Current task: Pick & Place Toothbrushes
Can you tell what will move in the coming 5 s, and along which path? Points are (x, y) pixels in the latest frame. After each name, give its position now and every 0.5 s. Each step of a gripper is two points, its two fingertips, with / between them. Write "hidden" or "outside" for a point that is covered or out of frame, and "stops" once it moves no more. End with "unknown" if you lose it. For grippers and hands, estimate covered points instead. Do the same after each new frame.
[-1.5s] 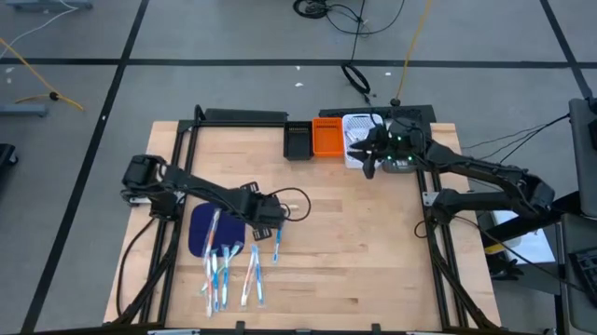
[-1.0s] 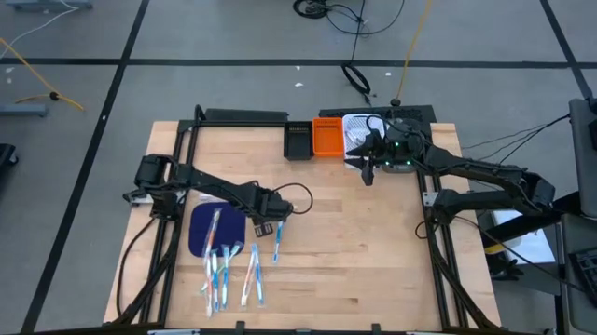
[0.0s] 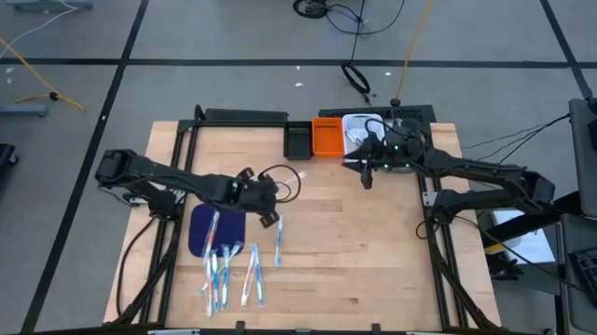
wrapped orange toothbrush: (283, 185) (299, 178) (315, 171) (323, 173) (321, 171) (326, 155) (315, 138) (303, 128) (303, 127) (296, 131) (291, 134)
robot's left gripper: (273, 194)/(274, 194) (305, 177)/(305, 177) (313, 173)/(313, 174) (323, 177)/(323, 178) (322, 176)/(323, 179) (305, 178)/(308, 183) (303, 189)/(306, 198) (302, 195)/(305, 204) (298, 196)/(301, 205) (296, 197)/(299, 206) (288, 197)/(292, 206)
robot's right gripper: (342, 163)/(343, 157) (334, 177)/(333, 170) (328, 178)/(327, 170) (323, 175)/(322, 169) (323, 172)/(323, 171) (325, 156)/(325, 156) (312, 135)/(312, 135) (298, 125)/(298, 125) (302, 126)/(302, 126) (301, 130)/(303, 129) (299, 133)/(302, 129)

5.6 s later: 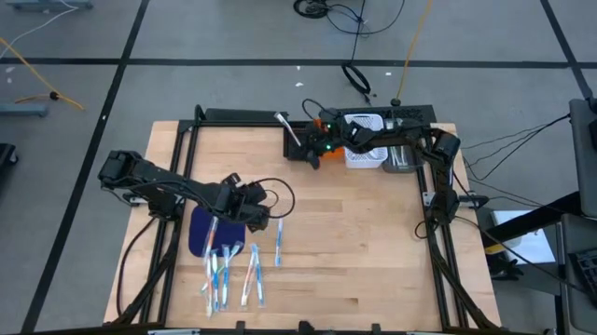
wrapped purple toothbrush: hidden hidden (222, 198) (221, 199) (228, 195) (240, 185) (255, 184) (264, 185) (270, 184) stops
robot's left gripper: (251, 194)/(255, 201) (226, 191)/(229, 198) (224, 195)/(226, 202) (227, 199)/(227, 199) (234, 189)/(235, 190) (244, 177)/(244, 177) (261, 182)/(261, 182) (266, 182)/(267, 182) (275, 183)/(275, 183) (269, 178)/(270, 178) (275, 181)/(275, 181)
robot's right gripper: (291, 158)/(291, 154) (286, 192)/(284, 188) (286, 203)/(283, 198) (288, 205)/(285, 200) (288, 204)/(285, 199) (285, 201)/(282, 196) (280, 193)/(276, 187) (277, 188)/(273, 182) (275, 182)/(272, 176) (277, 186)/(274, 180) (276, 180)/(272, 173)

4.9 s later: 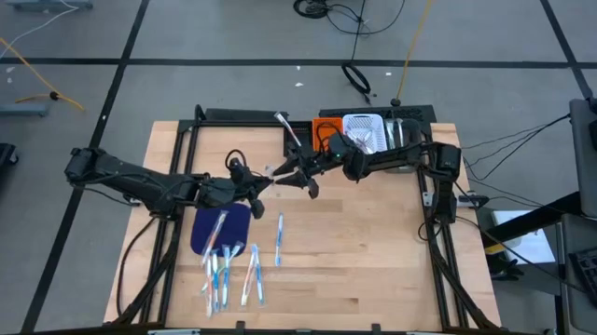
wrapped purple toothbrush: (271, 179) (276, 185) (279, 182) (279, 183) (285, 176) (322, 150) (355, 141) (361, 145) (360, 144) (359, 139) (359, 139)
robot's left gripper: (273, 180)/(273, 181) (276, 185)/(276, 185) (277, 181)/(277, 181) (278, 182)/(279, 183) (276, 182)/(280, 190) (275, 190)/(279, 200) (275, 190)/(279, 200) (275, 190)/(279, 200) (275, 191)/(279, 200) (274, 193)/(278, 202) (273, 211)/(279, 217)
robot's right gripper: (276, 179)/(272, 173) (276, 172)/(273, 165) (273, 180)/(271, 173) (272, 179)/(271, 178) (274, 174)/(274, 173) (313, 145)/(313, 144) (361, 128)/(361, 127) (370, 122)/(371, 121) (368, 124)/(371, 122) (363, 126)/(370, 122) (351, 139)/(354, 133)

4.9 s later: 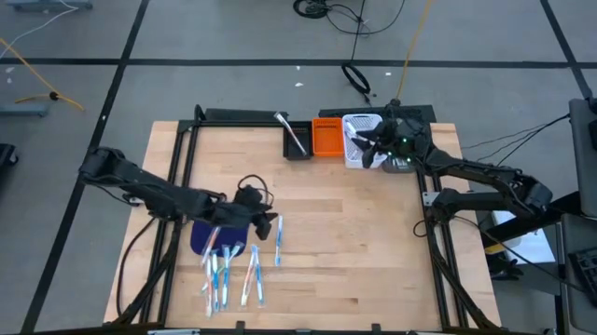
wrapped blue toothbrush: (279, 240) (279, 240) (279, 240) (278, 238) (289, 227) (316, 202) (324, 189) (329, 184) (329, 183) (332, 176) (334, 161)
robot's left gripper: (273, 207)/(278, 214) (274, 225)/(281, 230) (275, 226)/(281, 230) (277, 229)/(282, 232) (290, 224)/(290, 224) (321, 195)/(322, 196) (329, 184)/(329, 184) (333, 181)/(333, 182) (332, 179)/(334, 181) (327, 175)/(332, 185) (304, 182)/(309, 193)
robot's right gripper: (351, 137)/(356, 132) (350, 140)/(354, 134) (350, 140)/(354, 134) (350, 140)/(354, 135) (349, 144)/(352, 138) (342, 168)/(341, 161) (340, 179)/(338, 172) (338, 178)/(336, 170) (337, 175)/(337, 174) (337, 173)/(337, 172) (339, 145)/(339, 144)

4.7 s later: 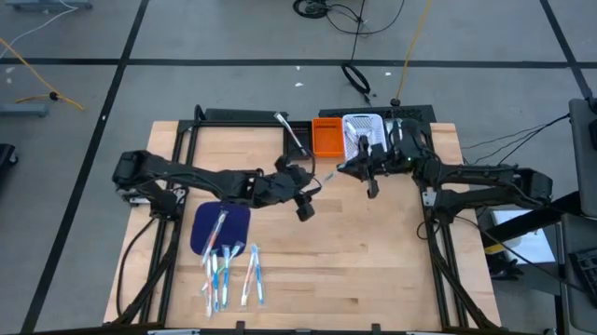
wrapped blue toothbrush: (334, 172) (334, 153) (333, 133) (335, 128) (337, 132) (336, 132) (330, 131) (320, 130) stops
robot's left gripper: (315, 174)/(321, 186) (302, 186)/(307, 196) (301, 188)/(305, 197) (298, 188)/(302, 198) (298, 189)/(302, 198) (298, 189)/(302, 198) (298, 189)/(302, 198) (298, 189)/(302, 198) (277, 191)/(283, 199) (237, 207)/(244, 212) (217, 220)/(226, 224)
robot's right gripper: (338, 166)/(337, 165) (337, 133)/(337, 132) (329, 111)/(329, 110) (333, 116)/(334, 116) (334, 121)/(335, 120) (334, 121)/(335, 119) (332, 120)/(336, 115) (329, 119)/(333, 113) (322, 136)/(326, 130) (311, 171)/(312, 164) (308, 197)/(307, 188)

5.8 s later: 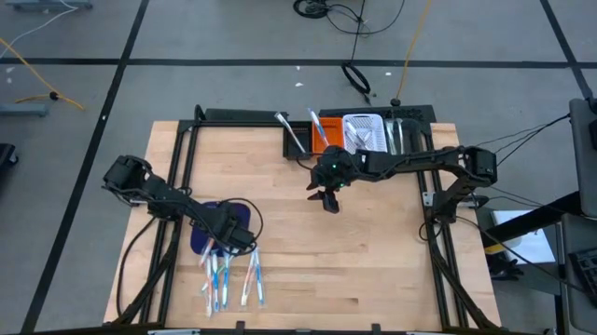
wrapped orange toothbrush: (213, 237) (213, 238) hidden (266, 195) (277, 187) (284, 183) (287, 184) (292, 179) (298, 162) (303, 144) (308, 130)
robot's left gripper: (212, 227)/(220, 230) (214, 230)/(214, 230) (235, 204)/(236, 204) (267, 185)/(267, 185) (283, 175)/(283, 175) (288, 174)/(288, 174) (290, 176)/(290, 176) (296, 178)/(296, 178) (295, 177)/(296, 179) (275, 171)/(281, 180) (272, 173)/(278, 182)
robot's right gripper: (308, 198)/(307, 190) (307, 198)/(306, 189) (306, 197)/(305, 189) (297, 195)/(296, 186) (290, 198)/(288, 189) (289, 196)/(287, 187) (290, 186)/(290, 177) (289, 183)/(289, 178) (290, 182)/(290, 181) (298, 155)/(298, 154) (308, 128)/(308, 127)

